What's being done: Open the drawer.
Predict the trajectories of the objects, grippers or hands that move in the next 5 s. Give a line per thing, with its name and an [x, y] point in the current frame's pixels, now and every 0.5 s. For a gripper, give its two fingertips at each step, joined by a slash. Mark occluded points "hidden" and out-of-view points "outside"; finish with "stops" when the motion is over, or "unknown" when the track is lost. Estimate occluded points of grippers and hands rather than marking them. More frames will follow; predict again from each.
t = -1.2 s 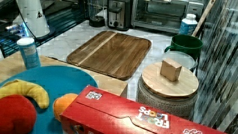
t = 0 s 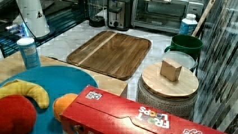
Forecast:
wooden drawer with black handle: [79, 73] [79, 73] [79, 73] [79, 73] [79, 73] [79, 73] [79, 73] [79, 73] [79, 73] [81, 71] [84, 68]
robot gripper: outside outside [105, 26]/[117, 21] [97, 36]/[110, 29] [91, 45]/[104, 38] [88, 55]/[101, 47] [85, 63]/[98, 54] [81, 68]/[95, 60] [78, 73]/[92, 65] [81, 70]/[95, 62] [85, 67]/[98, 58]

